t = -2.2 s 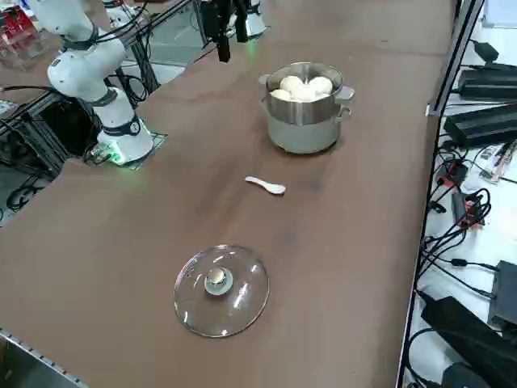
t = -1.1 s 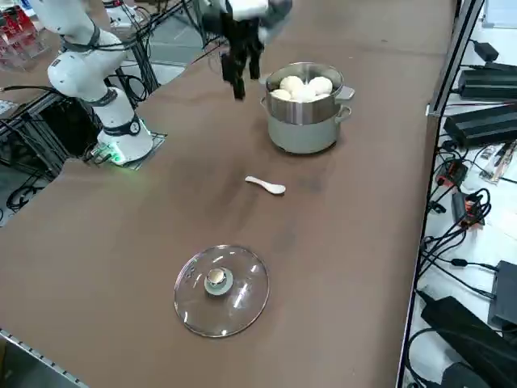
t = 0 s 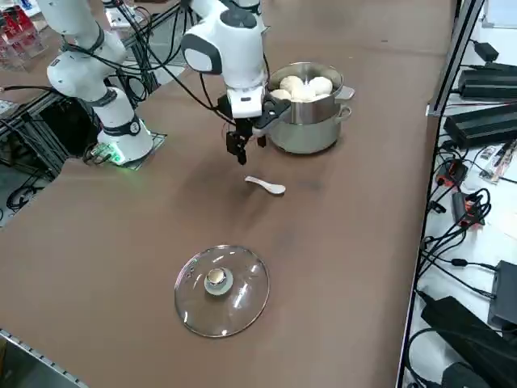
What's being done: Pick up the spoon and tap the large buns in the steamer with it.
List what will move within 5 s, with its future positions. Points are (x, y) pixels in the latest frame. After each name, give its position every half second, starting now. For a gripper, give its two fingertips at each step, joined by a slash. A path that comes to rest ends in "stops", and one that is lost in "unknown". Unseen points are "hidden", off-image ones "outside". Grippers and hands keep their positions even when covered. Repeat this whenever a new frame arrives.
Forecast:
gripper: (241, 163)/(262, 146) (246, 171)/(264, 155) (251, 180)/(267, 165) (250, 188)/(265, 174) (250, 190)/(263, 177) (251, 190)/(262, 179) (252, 190)/(262, 180) (255, 191)/(264, 181) stops

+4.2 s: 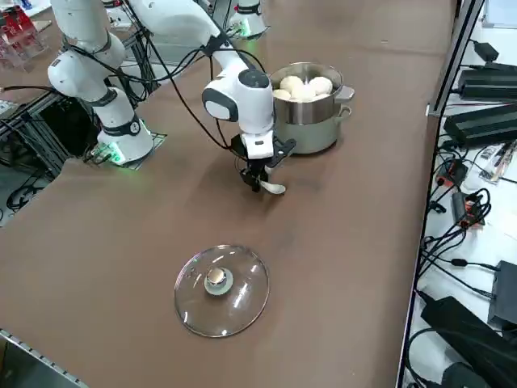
white spoon: (267, 186) (267, 186) (267, 186) (268, 183) (270, 180) (274, 156) (280, 113) (287, 70) (289, 73) (292, 75) (294, 80)
gripper: (256, 190)/(263, 182) (257, 189)/(263, 183) (259, 187)/(262, 184) (259, 187)/(262, 184) (261, 187)/(264, 183) (262, 158)/(265, 155) (268, 93)/(271, 90) (277, 73)/(280, 71) (281, 74)/(284, 72) (284, 77)/(286, 74) (286, 83)/(289, 80)

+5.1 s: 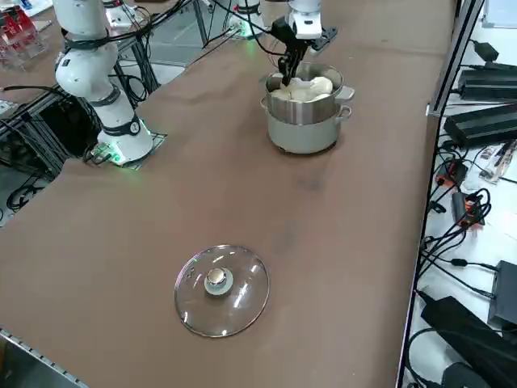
white spoon: (295, 81) (298, 77) (300, 74) (299, 77) (299, 80) (298, 78) (297, 77) (297, 79) (293, 86) (285, 100) (277, 114)
gripper: (286, 83)/(289, 81) (291, 77)/(293, 75) (291, 77)/(293, 74) (289, 84)/(292, 82) (291, 82)/(294, 79) (290, 78)/(293, 76) (289, 81)/(292, 78) (289, 81)/(292, 79) (290, 79)/(293, 76) (279, 84)/(283, 81) (267, 113)/(270, 110)

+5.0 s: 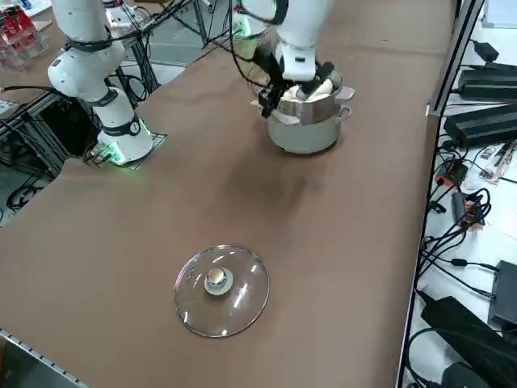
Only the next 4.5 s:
white spoon: (277, 114) (275, 134) (273, 154) (271, 174) (270, 179) stops
gripper: (267, 113)/(270, 110) (263, 145)/(266, 141) (261, 165)/(264, 161) (261, 175)/(264, 171) (261, 181)/(263, 177) (260, 183)/(264, 177) (259, 186)/(272, 167) (272, 158)/(286, 136) (273, 110)/(287, 88) (252, 74)/(268, 54)

